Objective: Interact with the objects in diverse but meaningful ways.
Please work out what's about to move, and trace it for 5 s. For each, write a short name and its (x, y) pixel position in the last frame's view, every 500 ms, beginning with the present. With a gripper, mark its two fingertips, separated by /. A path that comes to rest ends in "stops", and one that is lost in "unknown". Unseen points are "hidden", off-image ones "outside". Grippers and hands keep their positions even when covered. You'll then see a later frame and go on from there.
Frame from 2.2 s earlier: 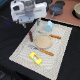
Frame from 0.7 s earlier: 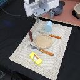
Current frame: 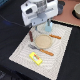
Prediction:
yellow butter box: (36, 58) (36, 58) (36, 58) (36, 58) (36, 58) (36, 58) (36, 59) (36, 59) (36, 60) (37, 59) (41, 52)
gripper: (37, 29)/(48, 24) (34, 36)/(44, 30) (33, 42)/(41, 34) (33, 48)/(41, 40) (32, 53)/(41, 45) (29, 57)/(39, 49) (28, 60)/(37, 52) (29, 60)/(35, 55) (30, 59)/(34, 56) (31, 59)/(35, 55) (35, 49)/(39, 45)

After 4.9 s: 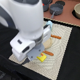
yellow butter box: (39, 55) (47, 40) (50, 36) (48, 37) (47, 39) (46, 42) (47, 39) (47, 39) (45, 41) (43, 42) (43, 42)
gripper: (34, 52)/(38, 48) (41, 38)/(45, 34) (45, 33)/(48, 29) (43, 36)/(46, 33) (41, 41)/(44, 37) (42, 40)/(45, 37) (44, 37)/(46, 34) (43, 38)/(45, 35) (41, 40)/(44, 37) (39, 41)/(42, 38) (42, 37)/(48, 30)

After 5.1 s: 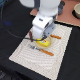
gripper: (43, 35)/(50, 27) (49, 20)/(55, 12) (51, 15)/(56, 8) (51, 18)/(55, 11) (51, 22)/(54, 15) (51, 23)/(55, 15) (52, 22)/(57, 15) (52, 22)/(58, 16) (54, 23)/(61, 16) (56, 23)/(61, 16) (55, 25)/(59, 18)

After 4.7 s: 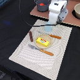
gripper: (56, 24)/(60, 16) (55, 26)/(58, 19) (52, 30)/(56, 23) (50, 32)/(55, 24) (51, 30)/(55, 23) (51, 30)/(55, 23) (51, 31)/(55, 24) (50, 31)/(54, 24) (50, 31)/(54, 24) (50, 30)/(54, 23) (48, 30)/(52, 23)

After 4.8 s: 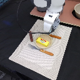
light blue milk carton: (49, 26) (49, 26) (48, 26) (53, 22) (57, 18) (55, 19) (50, 24) (45, 29) (37, 40) (34, 49) (34, 54)
gripper: (49, 30)/(53, 23) (47, 29)/(51, 22) (48, 28)/(50, 23) (49, 27)/(52, 22) (57, 20)/(59, 16) (56, 14)/(59, 9) (49, 19)/(53, 14) (41, 29)/(46, 23) (33, 40)/(39, 34) (31, 50)/(37, 44) (31, 55)/(37, 49)

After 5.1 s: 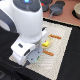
light blue milk carton: (34, 55) (32, 57) stops
gripper: (30, 56)/(36, 50) (27, 60)/(34, 53) (29, 57)/(39, 47) (30, 39)/(41, 30) (26, 33)/(37, 24) (24, 32)/(33, 24) (25, 34)/(33, 26) (25, 34)/(32, 27) (25, 33)/(33, 27) (25, 32)/(34, 28) (24, 32)/(35, 30)

